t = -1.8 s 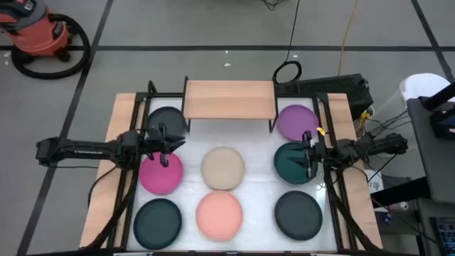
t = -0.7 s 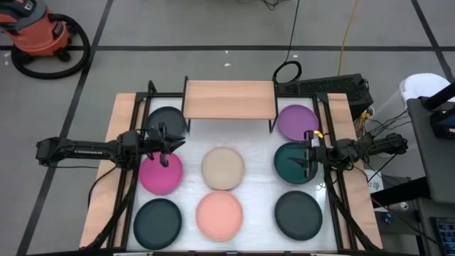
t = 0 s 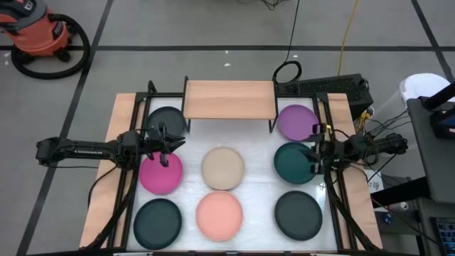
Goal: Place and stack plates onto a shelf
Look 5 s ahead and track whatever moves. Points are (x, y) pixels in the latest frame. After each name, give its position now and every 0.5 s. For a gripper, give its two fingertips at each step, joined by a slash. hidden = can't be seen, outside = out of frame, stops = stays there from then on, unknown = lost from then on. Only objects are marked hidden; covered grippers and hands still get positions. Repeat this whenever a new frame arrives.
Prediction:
beige plate: (223, 169) (223, 169) (223, 169) (223, 169) (223, 169) (226, 160) (233, 133) (242, 99) (248, 89) (251, 91) (252, 94)
robot's right gripper: (297, 152)/(297, 144) (302, 143)/(303, 135) (263, 146)/(265, 138) (239, 174)/(238, 167) (239, 182)/(237, 176) (239, 176)/(238, 175) (237, 154)/(237, 153) (244, 108)/(244, 108) (243, 111)/(243, 111) stops

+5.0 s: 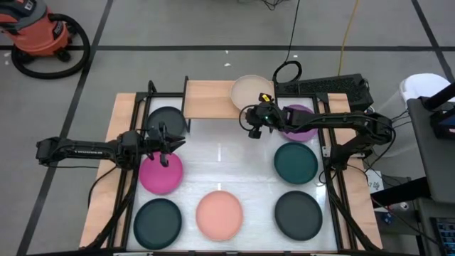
robot's left gripper: (185, 139)/(186, 142) (185, 139)/(186, 142) (185, 139)/(186, 142) (185, 139)/(185, 142) (185, 138)/(185, 141) (186, 141)/(187, 145) (181, 145)/(182, 148) (176, 139)/(177, 142) (173, 138)/(176, 142) (174, 136)/(176, 140) (175, 135)/(175, 135)
robot's right gripper: (246, 113)/(246, 110) (245, 115)/(246, 110) (242, 141)/(243, 135) (243, 154)/(243, 148) stops

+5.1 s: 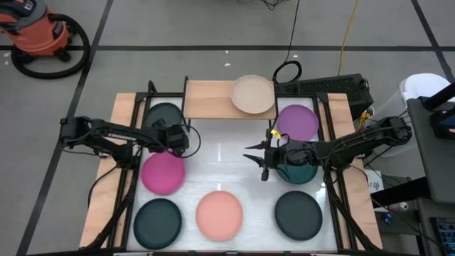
dark grey plate: (164, 121) (158, 95) (207, 88) (239, 85) (244, 89) (250, 92) stops
robot's left gripper: (174, 132)/(174, 133) (175, 107)/(175, 108) (218, 101)/(218, 101) (244, 112)/(244, 112) (246, 109)/(246, 111) (243, 95)/(242, 105) (217, 95)/(221, 109) (198, 122)/(202, 135) (194, 122)/(199, 135) (187, 119)/(192, 132) (182, 117)/(188, 129)
robot's right gripper: (243, 154)/(244, 148) (243, 154)/(244, 148) (259, 163)/(259, 157) (269, 164)/(269, 157) (269, 164)/(269, 158) (269, 164)/(269, 158) (268, 163)/(268, 157) (266, 146)/(268, 140) (262, 138)/(264, 133) (276, 136)/(278, 132) (284, 138)/(287, 134)

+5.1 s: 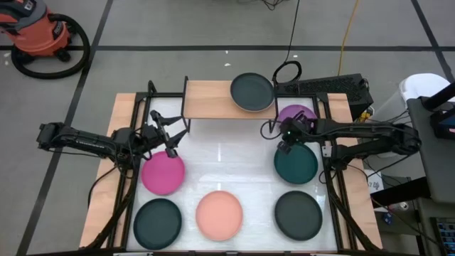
purple plate: (298, 123) (297, 123) (297, 121) (298, 118) (298, 91) (266, 75) (256, 83) (255, 87) (253, 90) stops
robot's left gripper: (182, 117)/(188, 129) (182, 117)/(188, 129) (182, 117)/(188, 129) (182, 117)/(188, 129) (180, 115)/(186, 127) (180, 115)/(186, 127) (181, 116)/(187, 128) (184, 119)/(188, 131) (196, 147)/(196, 161) (188, 160)/(190, 171) (183, 170)/(186, 181)
robot's right gripper: (283, 136)/(286, 133) (283, 132)/(285, 130) (285, 135)/(287, 132) (285, 126)/(285, 126) (288, 99)/(288, 99) (250, 94)/(250, 94) (245, 102)/(245, 101) (244, 106)/(247, 101) (246, 131)/(248, 123) (248, 146)/(249, 138) (247, 145)/(248, 138)

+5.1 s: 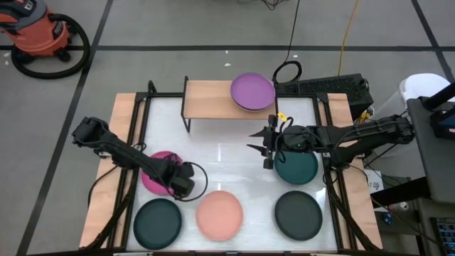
magenta plate: (163, 173) (169, 165) (175, 158) (195, 138) (225, 110) (250, 87) stops
robot's left gripper: (180, 171)/(184, 182) (174, 168)/(178, 179) (175, 175)/(175, 175) (191, 165)/(191, 165) (225, 116)/(225, 116) (240, 107)/(240, 108) (240, 101)/(239, 109) (230, 88)/(231, 102) (177, 92)/(181, 104) (174, 121)/(176, 130) (182, 129)/(184, 138)
robot's right gripper: (247, 145)/(248, 138) (248, 147)/(249, 140) (247, 147)/(248, 139) (247, 146)/(248, 138) (258, 135)/(259, 127) (266, 133)/(268, 125) (265, 135)/(266, 127) (265, 135)/(266, 127) (267, 141)/(268, 134) (274, 151)/(276, 145) (277, 163)/(280, 157)

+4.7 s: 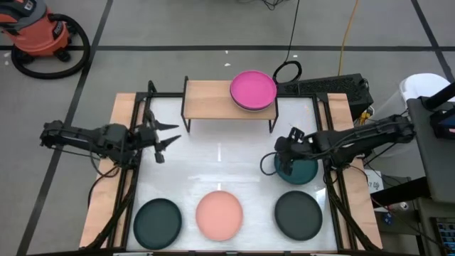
teal plate: (296, 163) (295, 163) (295, 164) (295, 164) (290, 160) (263, 143) (236, 126) (210, 103) (204, 101) (207, 102) (208, 102)
robot's left gripper: (179, 126)/(181, 135) (182, 129)/(184, 138) (182, 129)/(184, 138) (182, 129)/(184, 138) (182, 130)/(184, 138) (180, 128)/(182, 137) (168, 120)/(172, 128) stops
robot's right gripper: (278, 155)/(280, 149) (278, 168)/(281, 162) (278, 171)/(280, 166) (272, 172)/(274, 167) (272, 172)/(275, 168) (270, 170)/(270, 170) (240, 160)/(240, 160) (212, 121)/(212, 121) (205, 125)/(205, 125) (208, 123)/(208, 123) (210, 120)/(210, 117)

